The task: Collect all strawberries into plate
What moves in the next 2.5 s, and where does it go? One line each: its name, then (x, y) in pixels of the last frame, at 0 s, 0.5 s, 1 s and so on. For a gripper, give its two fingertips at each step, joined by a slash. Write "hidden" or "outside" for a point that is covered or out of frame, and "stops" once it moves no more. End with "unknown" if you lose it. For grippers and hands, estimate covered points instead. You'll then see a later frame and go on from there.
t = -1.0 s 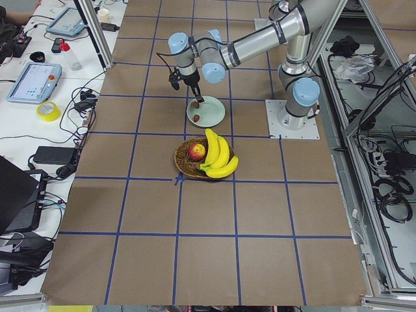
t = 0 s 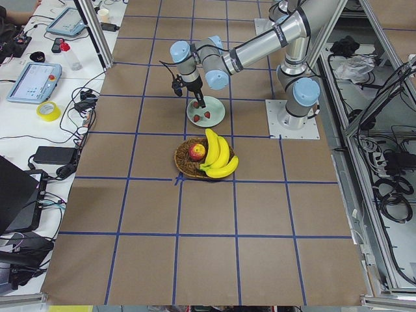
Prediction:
robot's left gripper: (204, 107)/(202, 101) (200, 106)/(196, 93) (194, 93)/(190, 80) (192, 74)/(189, 61) (194, 63)/(193, 50) (197, 61)/(196, 47)

